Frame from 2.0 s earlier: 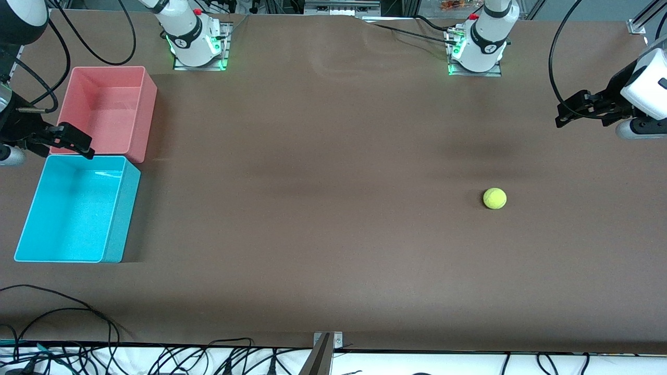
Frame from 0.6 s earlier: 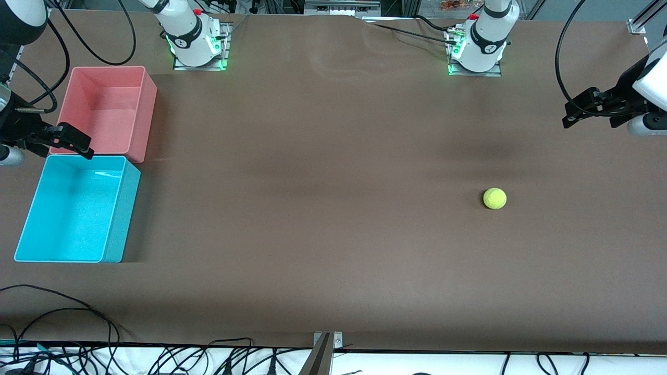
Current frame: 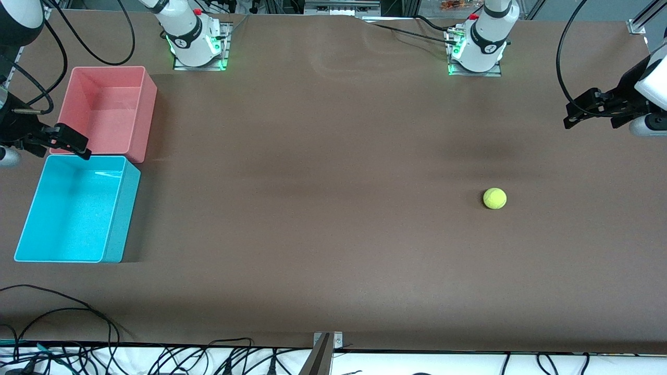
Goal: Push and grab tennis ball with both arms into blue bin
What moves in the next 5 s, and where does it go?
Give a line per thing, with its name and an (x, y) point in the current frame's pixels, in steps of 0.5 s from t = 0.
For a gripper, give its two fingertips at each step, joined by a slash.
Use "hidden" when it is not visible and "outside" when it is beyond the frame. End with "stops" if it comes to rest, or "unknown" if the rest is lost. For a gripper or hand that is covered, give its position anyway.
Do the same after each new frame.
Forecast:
robot's left gripper: (568, 124)/(610, 123) (567, 124)/(610, 123) (567, 124)/(610, 123) (567, 124)/(610, 123) (567, 124)/(610, 123) (567, 124)/(610, 123) (567, 124)/(610, 123) (567, 124)/(610, 124) (567, 124)/(609, 124) (563, 132)/(605, 132) (557, 149)/(598, 148)
robot's right gripper: (46, 154)/(87, 156) (46, 154)/(87, 156) (46, 154)/(87, 156) (46, 154)/(87, 156) (46, 154)/(87, 156) (39, 151)/(81, 153) (33, 143)/(76, 145) stops

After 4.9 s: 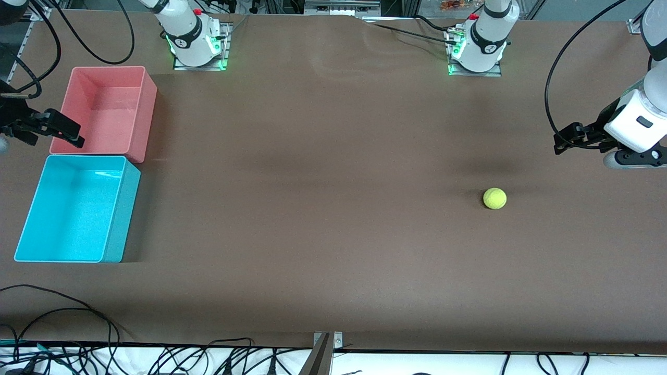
robot's left gripper: (558, 149)/(599, 148) (547, 150)/(586, 149) (528, 157)/(561, 156) (515, 160)/(545, 158) (509, 161)/(537, 159) (507, 157)/(520, 156) (512, 156)/(512, 156) (515, 163)/(516, 163) (522, 175)/(522, 175) (525, 185)/(525, 186) (526, 193)/(526, 194)

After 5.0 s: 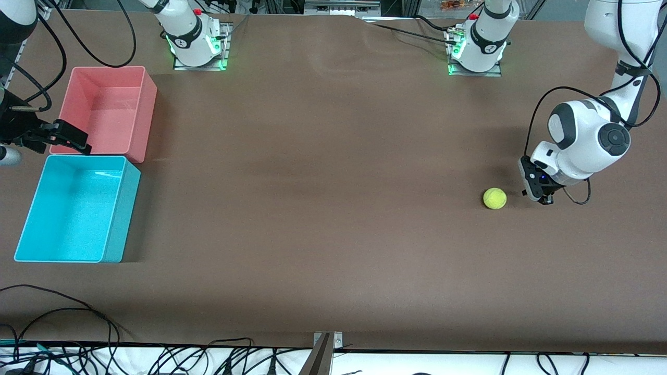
yellow tennis ball: (495, 198) (495, 198) (491, 198) (460, 201) (430, 204) (390, 207) (340, 210) (295, 213) (262, 214) (241, 213) (226, 213)
robot's left gripper: (526, 193)/(526, 193) (520, 196)/(520, 197) (515, 198)/(516, 198) (505, 199)/(505, 199) (461, 201)/(461, 201) (463, 204)/(463, 204) (468, 206)/(468, 206) (480, 202)/(484, 208) (488, 185)/(501, 206) (510, 161)/(531, 188) (529, 151)/(552, 178)
robot's right gripper: (46, 150)/(87, 151) (46, 150)/(87, 151) (46, 150)/(87, 151) (45, 150)/(87, 151) (46, 150)/(87, 151) (46, 151)/(87, 151) (49, 153)/(90, 154) (51, 155)/(92, 156) (58, 158)/(99, 158) (73, 172)/(112, 170) (96, 187)/(134, 181)

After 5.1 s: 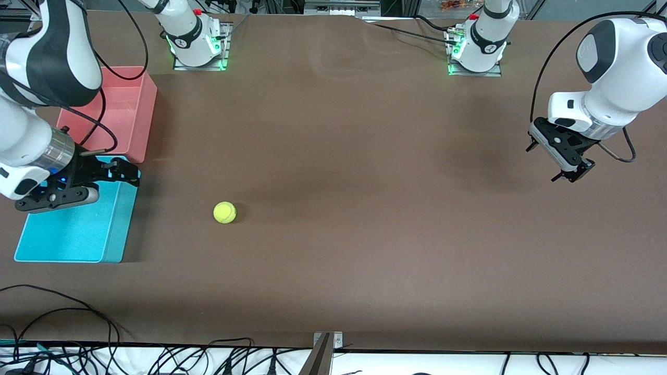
yellow tennis ball: (224, 213) (222, 212) (222, 211) (222, 211) (222, 211) (222, 211) (222, 211) (222, 211) (221, 213) (212, 213) (162, 204)
robot's left gripper: (531, 151)/(554, 178) (538, 153)/(564, 179) (551, 138)/(585, 162) (549, 129)/(588, 146) (551, 115)/(592, 129) (568, 99)/(613, 110) (563, 111)/(607, 110) (561, 133)/(601, 124) (570, 138)/(609, 130) (559, 136)/(599, 129) (556, 135)/(596, 129)
robot's right gripper: (98, 189)/(135, 183) (116, 201)/(151, 193) (148, 214)/(180, 203) (178, 216)/(207, 204) (193, 223)/(220, 209) (199, 222)/(224, 208) (205, 221)/(230, 207) (207, 222)/(231, 209) (213, 221)/(230, 211) (202, 220)/(220, 210) (150, 211)/(170, 200)

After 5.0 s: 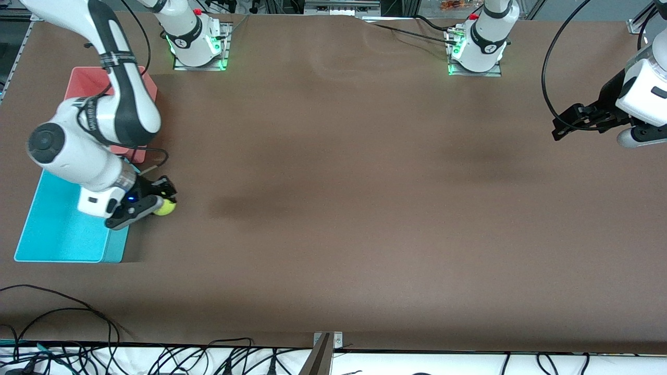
yellow tennis ball: (164, 204) (112, 190) (89, 183) (95, 186) (101, 188) stops
robot's right gripper: (152, 211)/(172, 201) (96, 198)/(115, 185) (76, 189)/(93, 176) (87, 194)/(104, 181) (94, 196)/(111, 183) (84, 201)/(107, 184) (70, 208)/(96, 189) (67, 211)/(95, 190) (68, 203)/(96, 182) (58, 188)/(93, 172) (44, 162)/(87, 157)

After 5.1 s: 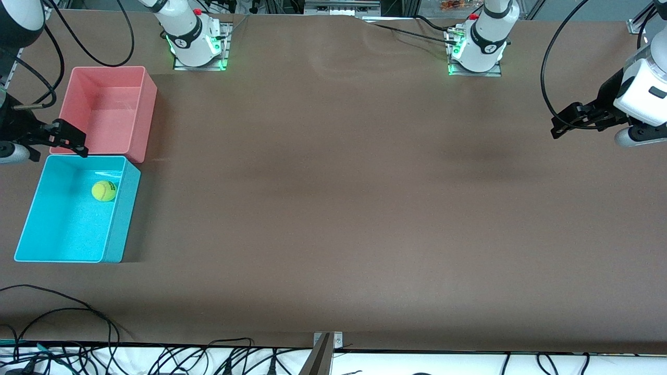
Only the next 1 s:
robot's right gripper: (41, 158)/(84, 154) (30, 142)/(73, 143) (30, 128)/(72, 128)

